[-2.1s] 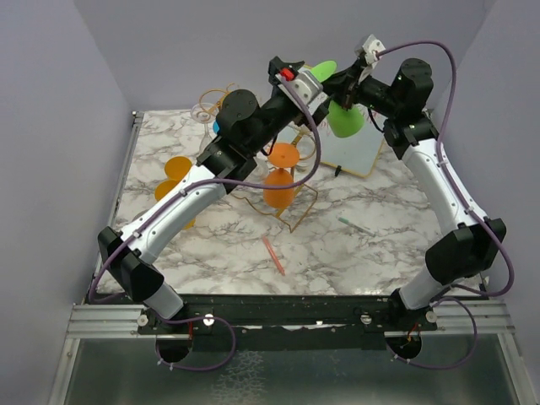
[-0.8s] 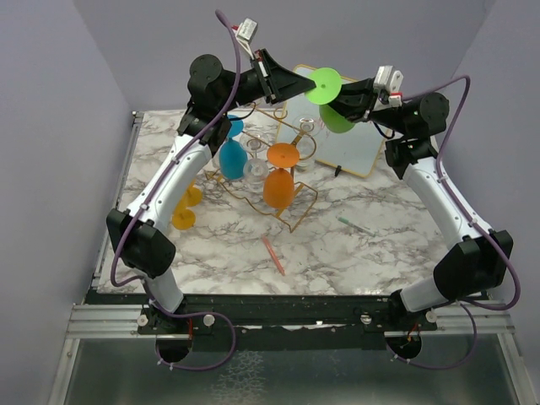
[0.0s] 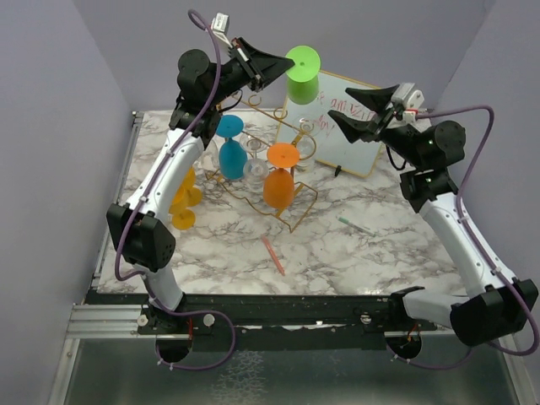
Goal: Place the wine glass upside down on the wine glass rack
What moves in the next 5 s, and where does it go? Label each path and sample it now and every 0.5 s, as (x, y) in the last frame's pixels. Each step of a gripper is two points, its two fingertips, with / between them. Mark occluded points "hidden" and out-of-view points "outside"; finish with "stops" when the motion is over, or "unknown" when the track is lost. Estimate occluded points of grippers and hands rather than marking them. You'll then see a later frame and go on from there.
green wine glass: (303, 78) (288, 101) (287, 106) (283, 118) (278, 120) (274, 127) (277, 131) stops
robot's left gripper: (292, 60)/(292, 60) (284, 79)/(284, 79) (283, 83)/(283, 83) (280, 95)/(280, 95) (278, 94)/(278, 94) (273, 104)/(275, 101) (251, 106)/(260, 95) (192, 121)/(217, 113) (172, 190)/(190, 183) (179, 191)/(191, 187) (183, 197)/(185, 196)
robot's right gripper: (330, 110)/(345, 90) (348, 125)/(366, 103) (349, 124)/(368, 103) (349, 126)/(367, 105) (349, 125)/(368, 105) (350, 125)/(369, 105) (354, 127)/(374, 107) (363, 124)/(384, 111) (373, 121)/(393, 117) (370, 126)/(387, 125) (369, 126)/(384, 127)

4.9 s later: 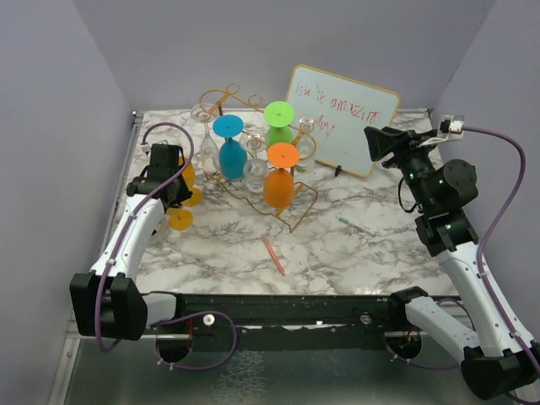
yellow wine glass: (173, 203) (186, 206) (237, 218) (264, 168) (287, 126) (296, 106) (307, 105) (321, 105) (340, 91) (353, 79) (345, 89)
robot's left gripper: (179, 197)/(185, 195) (193, 195)/(193, 195) (245, 222)/(245, 222) (257, 173)/(257, 173) (275, 125)/(275, 125) (281, 103)/(281, 103) (290, 100)/(290, 100) (303, 107)/(304, 107) (301, 102)/(304, 100) (299, 85)/(306, 84) (338, 60)/(350, 59)
robot's right gripper: (369, 126)/(385, 126) (368, 130)/(382, 132) (367, 130)/(381, 132) (362, 133)/(377, 134) (351, 151)/(366, 137) (335, 129)/(351, 112) (342, 111)/(351, 101) (359, 98)/(359, 98) (384, 83)/(385, 83) (403, 74)/(403, 74) (392, 77)/(392, 77)

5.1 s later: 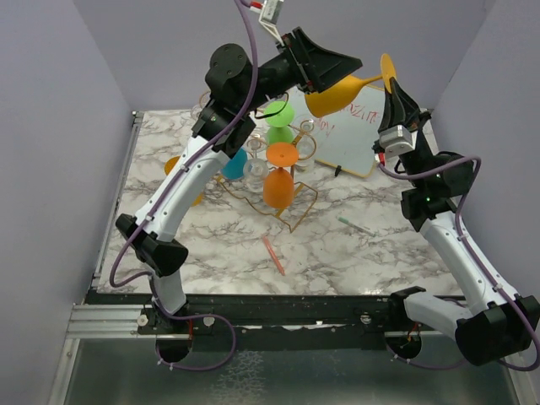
yellow wine glass: (344, 90) (342, 92) (352, 84) (366, 66) (341, 49) (294, 46) (281, 66) (268, 86) (261, 97) (256, 105) (253, 113)
robot's left gripper: (346, 60)/(359, 59) (358, 63)/(371, 62) (367, 70)/(371, 70) (370, 68)/(370, 68) (353, 45)/(353, 45) (293, 49)/(293, 49) (276, 62)/(276, 62) (266, 79)/(266, 79) (258, 79)/(258, 79) (253, 85)/(253, 85) (249, 97)/(250, 97)
robot's right gripper: (389, 78)/(389, 78) (383, 76)/(383, 76) (379, 76)/(379, 75) (371, 83)/(391, 70) (366, 95)/(391, 78) (378, 98)/(408, 84) (378, 114)/(399, 111) (364, 135)/(379, 137) (364, 138)/(379, 140) stops

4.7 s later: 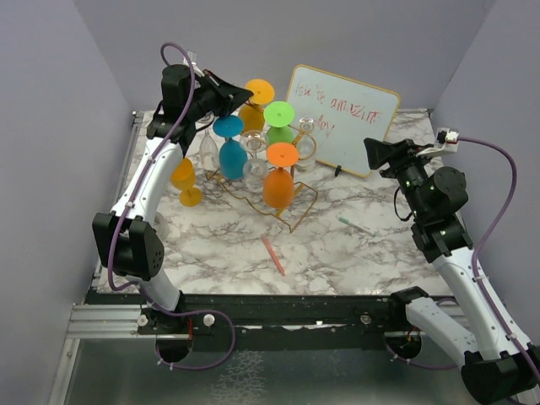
yellow wine glass: (182, 179) (182, 179) (182, 179) (182, 179) (182, 179) (182, 179) (184, 177) (176, 162) (155, 118) (156, 63) (227, 75)
robot's left gripper: (251, 92)/(251, 92) (247, 98)/(249, 94) (238, 101)/(243, 94) (200, 104)/(209, 96) (148, 142)/(166, 130) (162, 169)/(172, 161) (168, 174)/(172, 171) (161, 174)/(161, 174) (132, 122)/(132, 122) (132, 68)/(132, 68) (202, 61)/(202, 61)

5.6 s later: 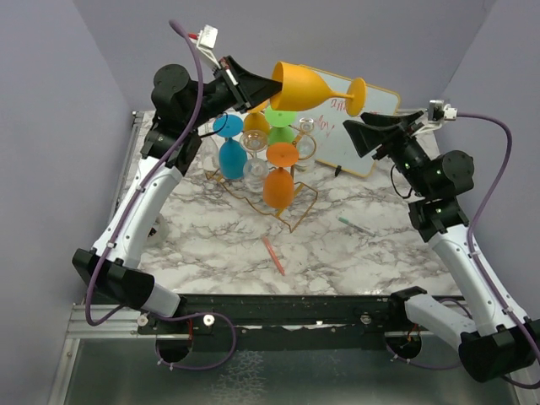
yellow wine glass: (312, 89) (321, 106) (331, 116) (338, 137) (343, 165) (334, 191) (338, 186) (343, 180) (358, 163) (361, 142) (351, 95)
robot's left gripper: (282, 83)/(282, 83) (294, 101)/(294, 101) (296, 108)/(299, 107) (289, 129)/(296, 140) (295, 119)/(297, 138) (341, 127)/(351, 121) (361, 130)/(369, 123) (364, 143)/(374, 137) (371, 144)/(371, 144) (369, 135)/(369, 135) (347, 83)/(347, 83)
robot's right gripper: (347, 120)/(363, 113) (356, 119)/(362, 115) (365, 115)/(366, 115) (380, 120)/(380, 120) (387, 138)/(387, 138) (367, 160)/(367, 160) (371, 156)/(371, 156) (373, 150)/(373, 150) (371, 152)/(376, 146) (362, 167)/(381, 140) (357, 181)/(378, 151)

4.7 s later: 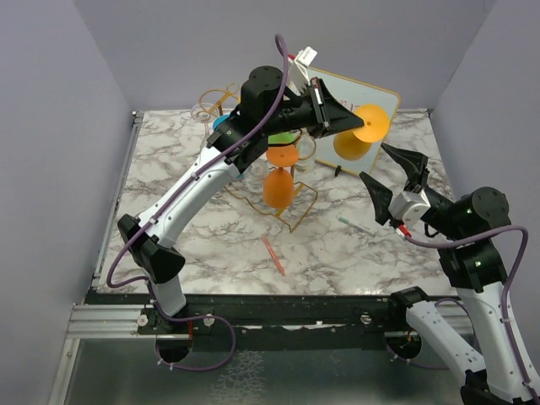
yellow wine glass: (360, 134) (333, 85) (285, 69) (253, 81) (238, 88) (236, 92) (232, 95) (229, 101) (231, 105) stops
robot's left gripper: (362, 121)/(362, 121) (336, 72)/(336, 72) (275, 54)/(275, 54) (246, 64)/(246, 64) (233, 67)/(233, 67) (233, 72)/(233, 72) (230, 78)/(230, 78) (225, 85)/(226, 82) (219, 89)/(224, 80) (200, 87)/(210, 75) (152, 127)/(181, 116)
robot's right gripper: (360, 172)/(380, 144) (356, 182)/(377, 152) (354, 184)/(374, 153) (353, 185)/(373, 153) (353, 185)/(373, 153) (352, 186)/(372, 154) (351, 185)/(371, 154) (350, 185)/(370, 153) (346, 186)/(364, 153) (345, 189)/(365, 160) (362, 178)/(387, 181)

